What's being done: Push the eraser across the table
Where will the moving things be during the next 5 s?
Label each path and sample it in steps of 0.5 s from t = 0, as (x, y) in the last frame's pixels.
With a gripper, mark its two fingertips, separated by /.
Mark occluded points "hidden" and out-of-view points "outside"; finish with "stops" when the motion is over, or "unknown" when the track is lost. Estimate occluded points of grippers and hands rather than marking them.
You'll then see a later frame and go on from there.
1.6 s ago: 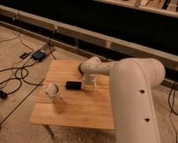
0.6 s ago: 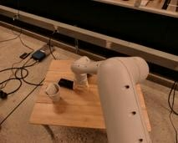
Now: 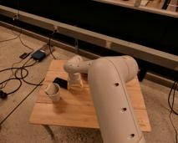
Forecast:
black eraser: (61, 83) (59, 81) (56, 80) (55, 79) stops
robot's right gripper: (67, 90)/(80, 88) (65, 89)/(78, 87) (60, 88)/(73, 85) (55, 83)/(68, 80) (66, 76)/(79, 75) (70, 80)/(83, 79) (69, 82)/(83, 80) (66, 82)/(80, 81) (61, 82)/(75, 81) (63, 81)/(67, 80) (61, 80)/(62, 80)

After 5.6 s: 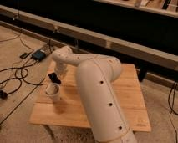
black eraser: (55, 78) (55, 78) (55, 78) (55, 78) (55, 78) (54, 78) (53, 78) (53, 78) (51, 79) (49, 79) (46, 80)
robot's right gripper: (60, 80)/(61, 80) (59, 79)/(60, 79) (60, 79)/(61, 78) (59, 79)/(59, 79) (61, 79)/(62, 79) (57, 79)/(58, 79) (54, 78)/(55, 78) (57, 78)/(58, 78) (58, 79)/(59, 79) (55, 81)/(56, 80) (49, 81)/(50, 81)

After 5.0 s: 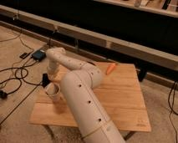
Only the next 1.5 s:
robot's right gripper: (49, 81)/(50, 81) (46, 81)/(47, 81) (44, 80)/(45, 80) (42, 80)/(47, 79)

